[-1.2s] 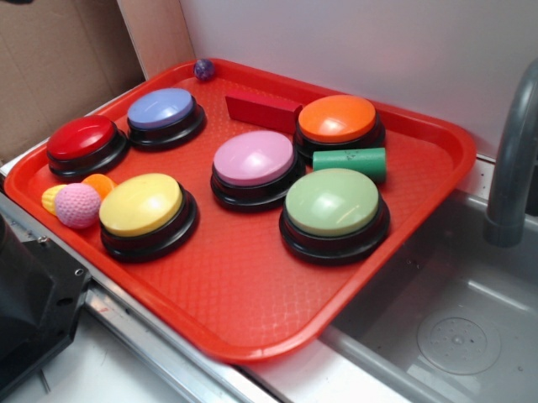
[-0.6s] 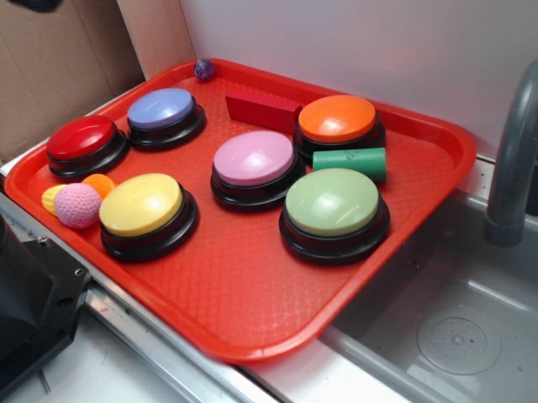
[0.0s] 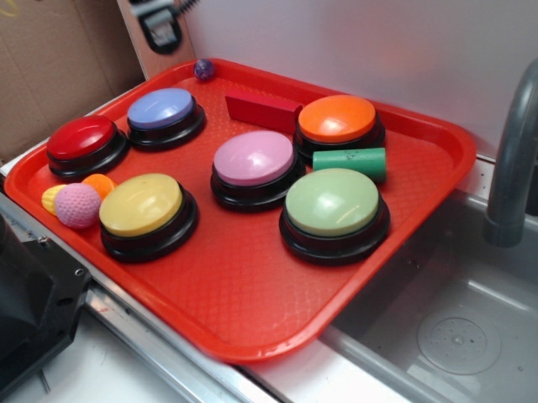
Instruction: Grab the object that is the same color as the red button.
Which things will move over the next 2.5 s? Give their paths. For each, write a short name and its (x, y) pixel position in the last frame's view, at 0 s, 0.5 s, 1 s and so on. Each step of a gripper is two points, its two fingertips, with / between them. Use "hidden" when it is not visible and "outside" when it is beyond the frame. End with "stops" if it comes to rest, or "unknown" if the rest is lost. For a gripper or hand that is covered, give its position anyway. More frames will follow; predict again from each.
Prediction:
red rectangular block: (264, 112) (264, 112) (264, 112) (264, 112) (242, 87) (214, 57)
robot's right gripper: (157, 23)/(169, 49) (241, 67)/(234, 94) (265, 92)/(251, 119) (265, 104)/(253, 128) (261, 112)/(252, 129) (223, 68)/(223, 84)

